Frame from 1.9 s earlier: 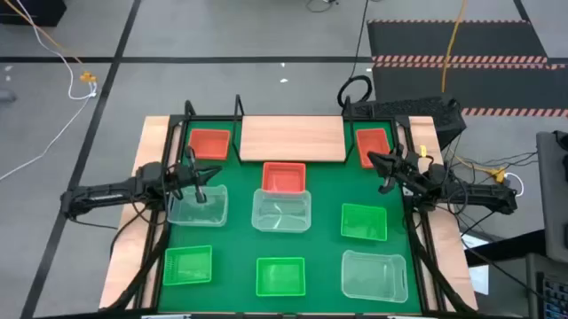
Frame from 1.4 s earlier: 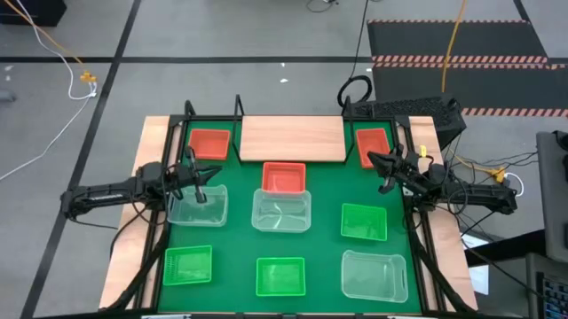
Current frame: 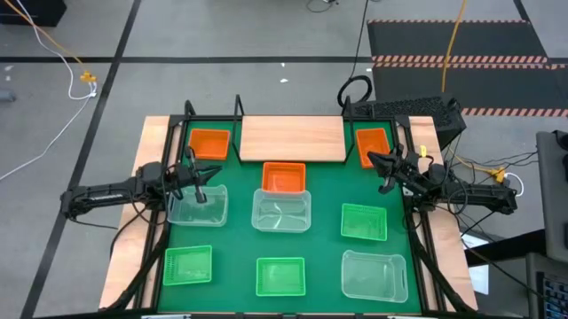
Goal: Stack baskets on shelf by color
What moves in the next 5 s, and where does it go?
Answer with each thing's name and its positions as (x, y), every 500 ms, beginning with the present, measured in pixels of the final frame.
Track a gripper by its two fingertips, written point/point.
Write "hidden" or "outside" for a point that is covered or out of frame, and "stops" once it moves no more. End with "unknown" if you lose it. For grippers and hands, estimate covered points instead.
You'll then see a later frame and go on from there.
robot's left gripper: (222, 168)/(222, 169) (222, 168)/(222, 169) (221, 165)/(222, 167) (219, 162)/(220, 164) (209, 154)/(210, 155) (207, 125)/(208, 126) (227, 119)/(228, 120) stops
robot's right gripper: (367, 156)/(367, 156) (367, 156)/(367, 156) (367, 156)/(367, 155) (379, 144)/(379, 144) (368, 140)/(369, 139) (377, 106)/(377, 106) (390, 121)/(391, 121) (382, 136)/(390, 133) (388, 150)/(395, 146) (376, 166)/(380, 160) (373, 166)/(376, 159)

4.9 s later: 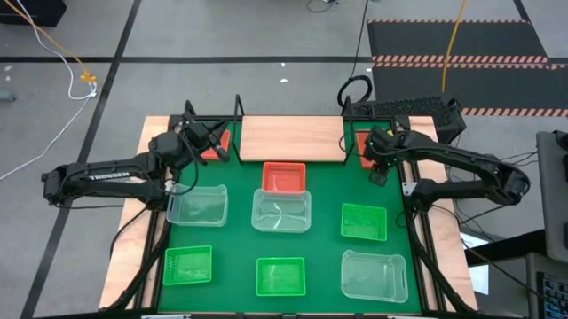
red plastic basket: (374, 148) (374, 148) (379, 145) (394, 114) (356, 89) (337, 110) (326, 131) (325, 134) stops
robot's right gripper: (373, 167)/(376, 160) (371, 164)/(373, 157) (373, 162)/(373, 161) (385, 135)/(386, 135) (354, 104)/(354, 104) (322, 139)/(322, 138) (324, 145)/(324, 145) (322, 149)/(323, 146) (305, 165)/(306, 156) (306, 182)/(301, 178) (309, 180)/(304, 178)

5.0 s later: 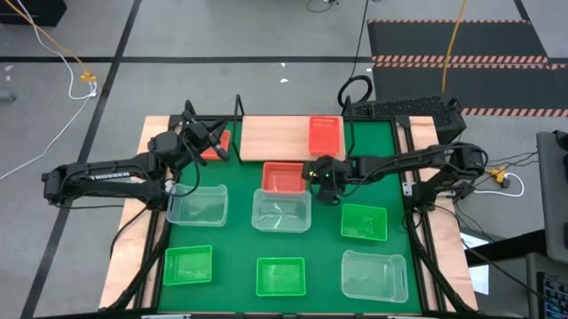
red plastic basket: (284, 178) (283, 176) (282, 175) (292, 155) (304, 131) (317, 110) (325, 123) (328, 129) hidden hidden hidden
robot's right gripper: (309, 180)/(304, 178) (304, 179)/(299, 177) (299, 180)/(297, 179) (293, 167)/(293, 166) (319, 126)/(319, 126) (316, 126)/(316, 126) (324, 137)/(324, 137) (326, 147)/(326, 146) (319, 155)/(320, 148) (310, 156)/(310, 149) (316, 198)/(314, 193)

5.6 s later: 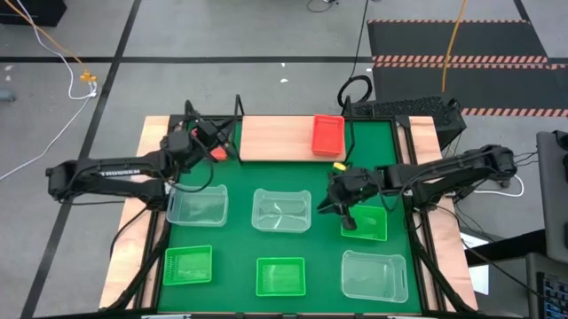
red plastic basket: (209, 144) (209, 144) (209, 144) (209, 144) (209, 144) (209, 144) (206, 143) (204, 141) (202, 141) (205, 143) (226, 153)
robot's left gripper: (237, 118)/(238, 119) (233, 122)/(234, 123) (217, 126)/(221, 129) (218, 137)/(224, 143) (210, 146)/(216, 152) (210, 153)/(214, 161) (209, 151)/(212, 159) (211, 156)/(212, 161) (202, 150)/(203, 151) (207, 155)/(207, 156) (221, 164)/(221, 164)
robot's right gripper: (317, 214)/(317, 211) (300, 206)/(299, 203) (285, 174)/(286, 171) (285, 166)/(286, 163) (286, 168)/(287, 165) (287, 167)/(287, 164) (289, 167)/(290, 164) (290, 165)/(290, 162) (291, 165)/(292, 162) (297, 185)/(296, 182) (296, 190)/(295, 187)

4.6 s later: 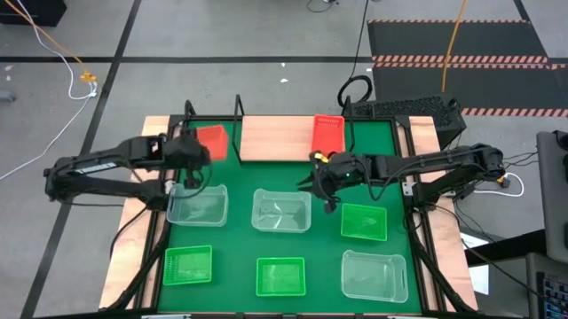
red plastic basket: (206, 144) (234, 156) (266, 172) (282, 178) (292, 166) (315, 114) (330, 128) (328, 131) (329, 134) (326, 128) (324, 126)
robot's left gripper: (209, 158)/(209, 159) (226, 165)/(226, 166) (260, 188)/(260, 188) (274, 194)/(273, 195) (285, 183)/(283, 188) (254, 130)/(262, 147) (239, 126)/(249, 137) (239, 122)/(248, 132) stops
robot's right gripper: (297, 188)/(296, 185) (296, 190)/(295, 187) (297, 196)/(293, 187) (296, 199)/(291, 189) (300, 190)/(300, 190) (323, 130)/(323, 130) (328, 146)/(328, 146) (327, 151)/(328, 148) (327, 157)/(327, 150) (334, 154)/(334, 147) (326, 148)/(325, 141)

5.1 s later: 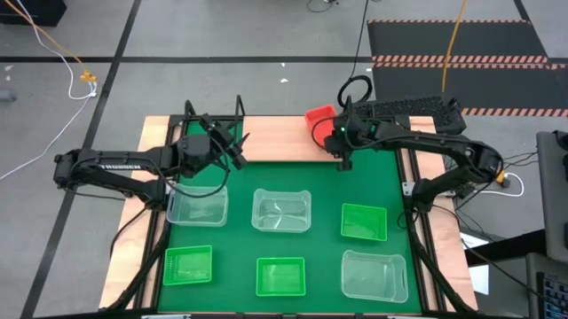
robot's right gripper: (326, 148)/(325, 141) (327, 144)/(327, 138) (322, 151)/(322, 148) (320, 152)/(320, 150) (322, 150)/(322, 148) (319, 145)/(320, 134) (317, 192)/(315, 181) (374, 230)/(370, 225) (394, 224)/(391, 221) (381, 213)/(378, 212) (377, 212)/(374, 212)

